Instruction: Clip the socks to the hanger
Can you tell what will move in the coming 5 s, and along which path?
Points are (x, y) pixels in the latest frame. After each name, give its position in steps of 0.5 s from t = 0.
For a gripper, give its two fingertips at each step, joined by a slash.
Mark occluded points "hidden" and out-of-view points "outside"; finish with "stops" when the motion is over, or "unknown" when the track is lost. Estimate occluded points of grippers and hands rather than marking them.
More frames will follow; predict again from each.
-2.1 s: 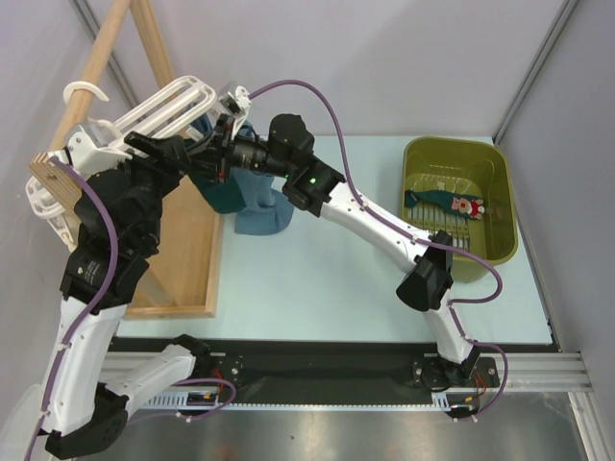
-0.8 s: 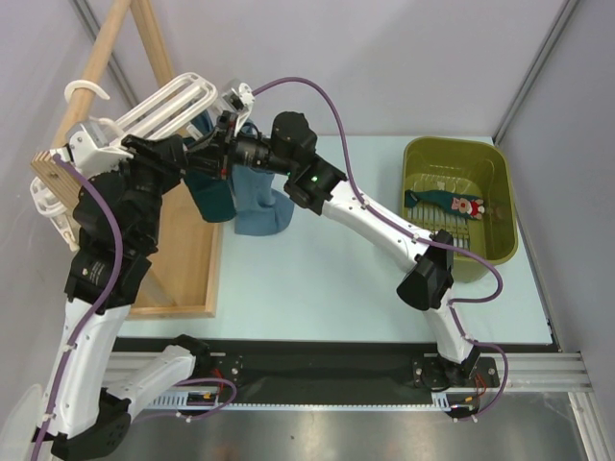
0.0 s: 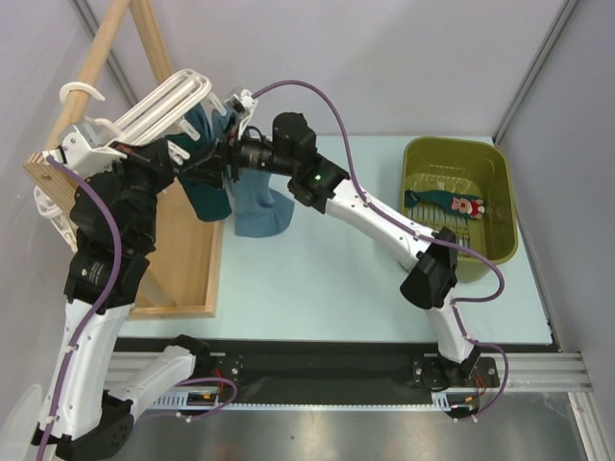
green reindeer sock: (447, 203) (446, 202) (443, 201) (440, 201) (441, 196) (441, 196) (441, 196) (441, 196) (435, 185) (434, 176) (427, 190)
robot's right gripper: (185, 172)/(196, 155) (235, 171)/(257, 152) (422, 137)/(450, 154) (407, 200)/(431, 220) (420, 203)/(439, 218) (435, 178)/(435, 178) (431, 172)/(449, 196) (429, 189)/(435, 214) (436, 181)/(436, 181) (440, 147)/(440, 147) (413, 204)/(431, 214)

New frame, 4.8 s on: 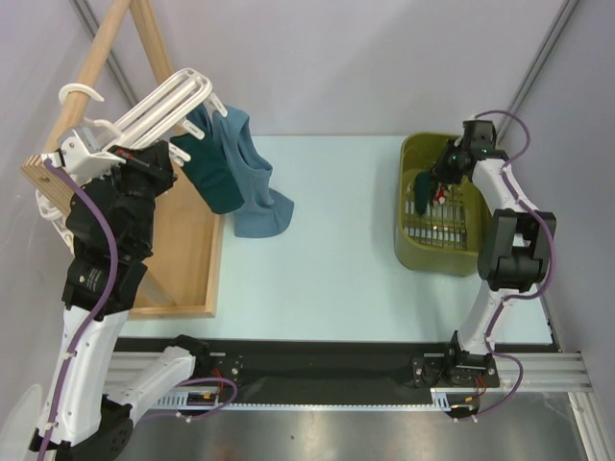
green reindeer sock: (430, 189) (424, 192) (422, 193) (421, 191) (421, 189) (424, 185) (424, 185) (423, 187) (419, 188) stops
robot's right gripper: (428, 176)/(431, 178) (421, 188)/(442, 203) (430, 182)/(439, 207) (433, 182)/(435, 204) (437, 190)/(437, 190) (451, 163)/(451, 163) (453, 178)/(453, 178) (449, 170)/(454, 180) (442, 173)/(453, 189) (434, 161)/(448, 172) (430, 181)/(445, 191)

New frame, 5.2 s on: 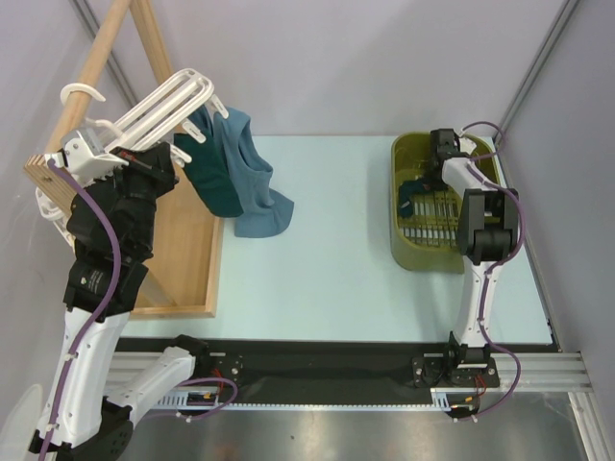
green reindeer sock: (415, 191) (415, 191) (420, 160) (328, 212) (268, 241) (253, 234) (242, 226) (238, 217) (233, 208) (229, 199) (228, 198)
robot's right gripper: (436, 184)/(440, 186) (444, 183)/(444, 183) (420, 153)/(420, 153) (312, 211)/(312, 211) (253, 212)/(253, 212) (233, 196)/(233, 196) (213, 182)/(213, 182) (210, 173)/(210, 173) (211, 176)/(211, 176) (206, 165)/(206, 165) (204, 165)/(204, 165)

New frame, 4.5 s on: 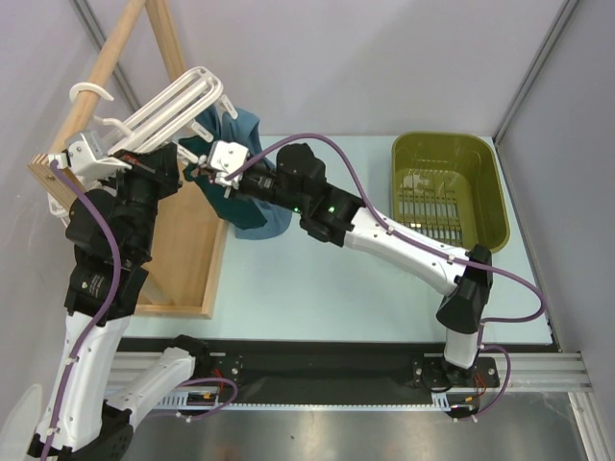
green reindeer sock: (229, 199) (228, 198) (228, 197) (226, 196) (224, 192) (223, 192) (223, 196) (239, 205) (287, 191) hidden (419, 207)
white clip hanger: (132, 144) (132, 144) (132, 144) (132, 144) (132, 144) (126, 145) (105, 147) (96, 148) (90, 149) stops
dark green sock: (207, 167) (207, 167) (207, 167) (207, 167) (207, 167) (203, 172) (186, 192) (195, 191) stops
blue socks: (254, 181) (254, 181) (254, 181) (254, 181) (254, 181) (253, 183) (250, 192) (245, 193) stops
robot's left gripper: (174, 145)/(174, 145) (174, 145)/(174, 145) (174, 145)/(174, 145) (174, 145)/(174, 145) (173, 146)/(173, 146) (170, 148)/(176, 145) (182, 174)/(198, 162) (173, 176)/(192, 161) (161, 159)/(183, 147) (184, 140)/(205, 133) (171, 141)/(197, 137)
robot's right gripper: (206, 165)/(206, 165) (204, 165)/(204, 165) (207, 167)/(207, 167) (202, 159)/(202, 159) (200, 157)/(200, 157) (199, 157)/(199, 157) (195, 156)/(195, 156) (219, 186)/(219, 186) (296, 140)/(296, 140) (441, 123)/(441, 123) (397, 164)/(431, 163)

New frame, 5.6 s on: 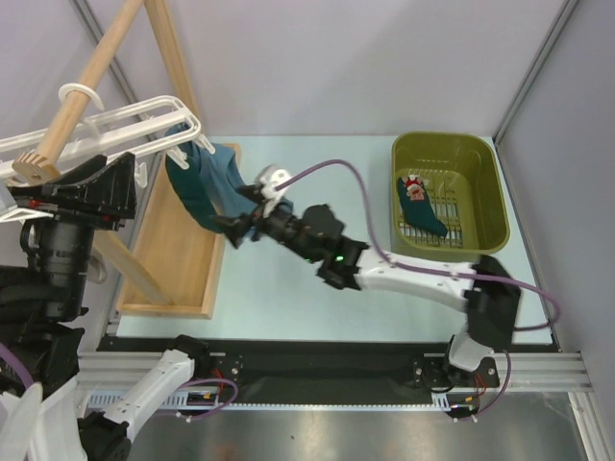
white clip hanger: (88, 144) (88, 144) (89, 144) (90, 144) (91, 143) (103, 147) (106, 149) stops
dark green sock: (193, 189) (189, 187) (189, 187) (189, 187) (190, 186) (209, 201) (209, 189) (210, 185) (205, 189) (208, 184) (206, 189)
robot's left gripper: (104, 153)/(129, 150) (108, 162)/(132, 159) (100, 166)/(126, 161) (101, 167)/(127, 162) (110, 168)/(136, 163) (139, 164)/(162, 156) (163, 163)/(183, 151) (160, 169)/(176, 154) (160, 168)/(172, 156) (155, 162)/(169, 149) (158, 157)/(164, 151)
robot's right gripper: (212, 215)/(236, 189) (144, 206)/(172, 176) (143, 180)/(169, 156) (143, 171)/(158, 156) (148, 171)/(152, 166) (155, 169)/(160, 164) (169, 159)/(172, 154) (170, 169)/(172, 164) stops

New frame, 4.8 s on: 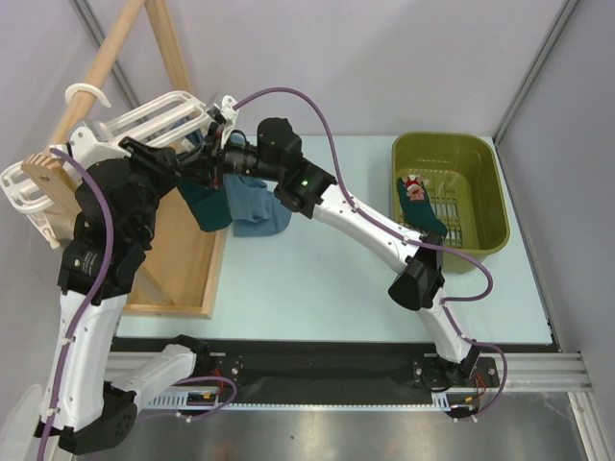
green reindeer sock: (419, 207) (419, 207) (419, 207) (419, 207) (419, 207) (419, 207) (419, 207) (416, 207) (421, 206) (433, 192) (411, 172)
robot's right gripper: (173, 169)/(175, 165) (171, 174)/(177, 162) (211, 182)/(234, 158) (400, 136)/(431, 147) (419, 177)/(439, 187) (414, 180)/(427, 186) (425, 177)/(426, 177) (398, 173)/(415, 181) (416, 182)/(418, 183) (444, 158)/(445, 158) (435, 152)/(436, 152)

